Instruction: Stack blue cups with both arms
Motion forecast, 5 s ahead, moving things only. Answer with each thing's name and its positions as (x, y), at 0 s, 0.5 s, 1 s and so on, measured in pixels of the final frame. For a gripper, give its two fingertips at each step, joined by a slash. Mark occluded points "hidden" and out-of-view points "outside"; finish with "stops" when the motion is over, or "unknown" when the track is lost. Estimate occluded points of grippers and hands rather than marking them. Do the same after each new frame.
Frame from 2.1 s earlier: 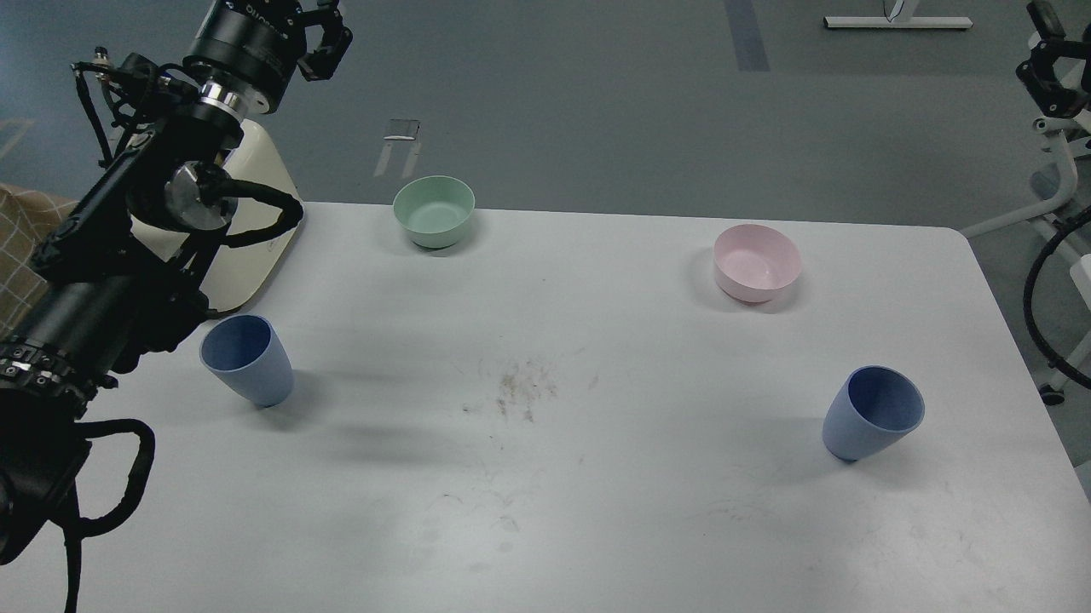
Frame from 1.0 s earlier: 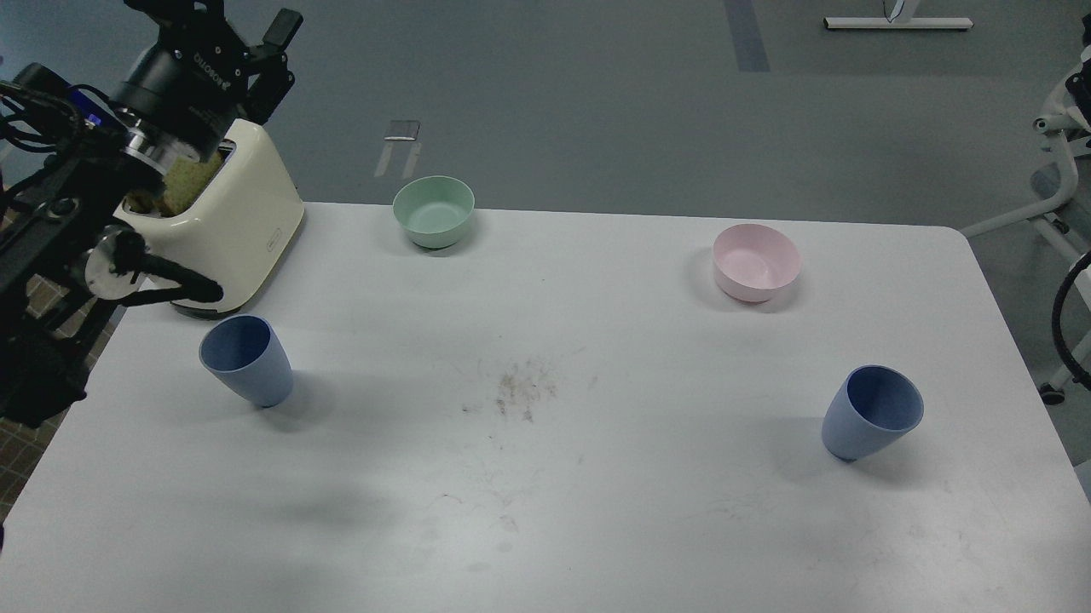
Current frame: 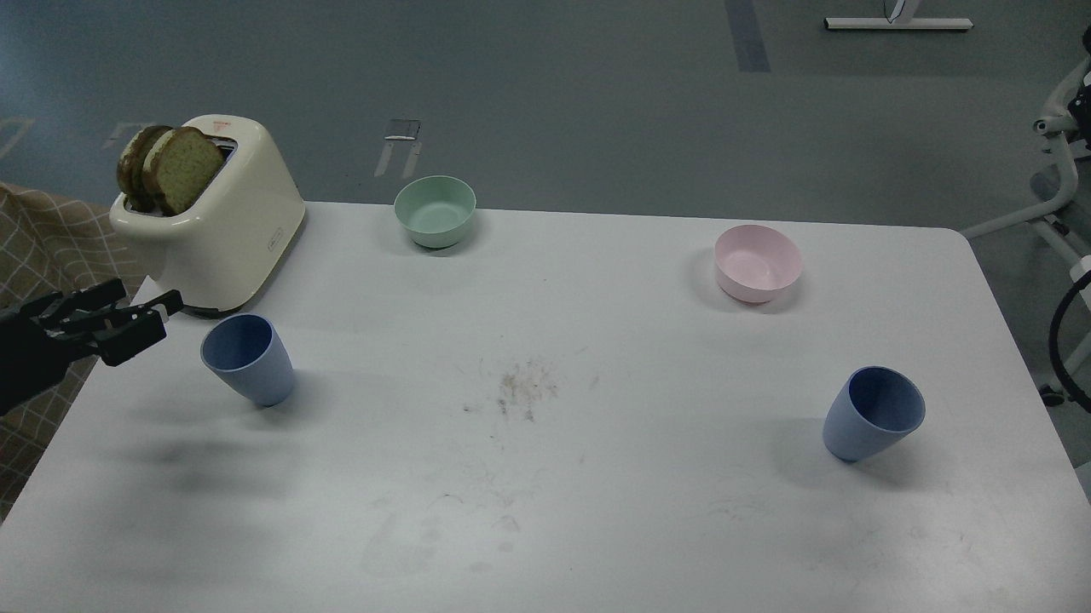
blue cup: (247, 359) (248, 358) (252, 351) (295, 294) (408, 278) (545, 329) (558, 358) stops
robot's left gripper: (184, 302)/(135, 292) (229, 324)/(188, 318) (237, 326)/(237, 326) (244, 280)/(244, 280) (424, 236)/(424, 236) (538, 305)/(538, 305) (558, 336)/(558, 336) (554, 336)/(552, 331) (566, 345)/(550, 310) (625, 145)/(575, 126) outside

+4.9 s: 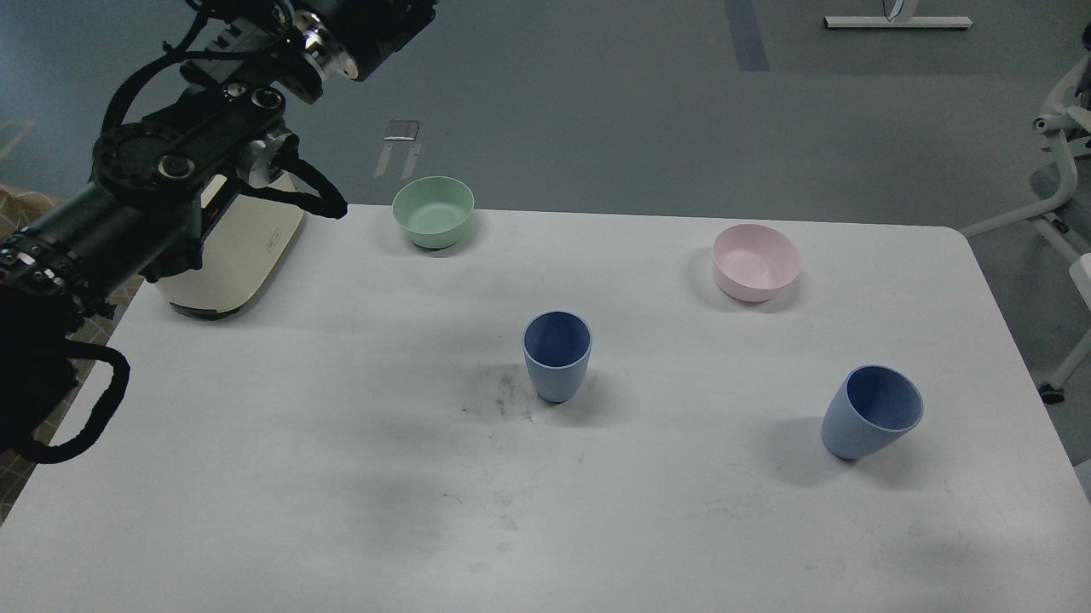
robot's left gripper: outside outside outside outside outside outside outside/(339, 2) outside/(352, 19) stops
robot's right gripper: outside outside outside outside outside outside (1022, 273)/outside (950, 338)/(1021, 348) (887, 365)/(940, 367) (874, 379)/(915, 378) (893, 384)/(896, 383)

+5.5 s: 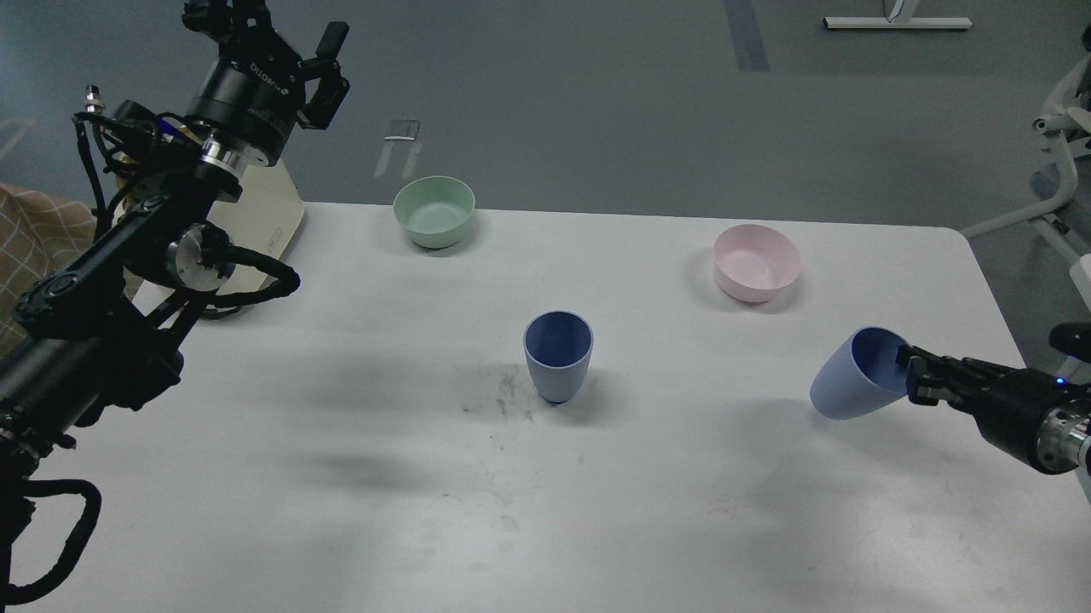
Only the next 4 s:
blue cup: (859, 373) (743, 280) (574, 244) (566, 275) (568, 303) (563, 321) (563, 333) stops
robot's left gripper: outside/(343, 18) outside/(339, 14) outside/(334, 11) outside/(333, 10) outside/(333, 10) outside/(335, 11) outside/(328, 5) outside outside/(321, 4)
robot's right gripper: (895, 365)/(895, 365) (797, 157)/(797, 157) (601, 207)/(601, 207) (581, 259)/(581, 259) (581, 273)/(588, 268) (576, 280)/(592, 270) (581, 143)/(649, 123) outside outside

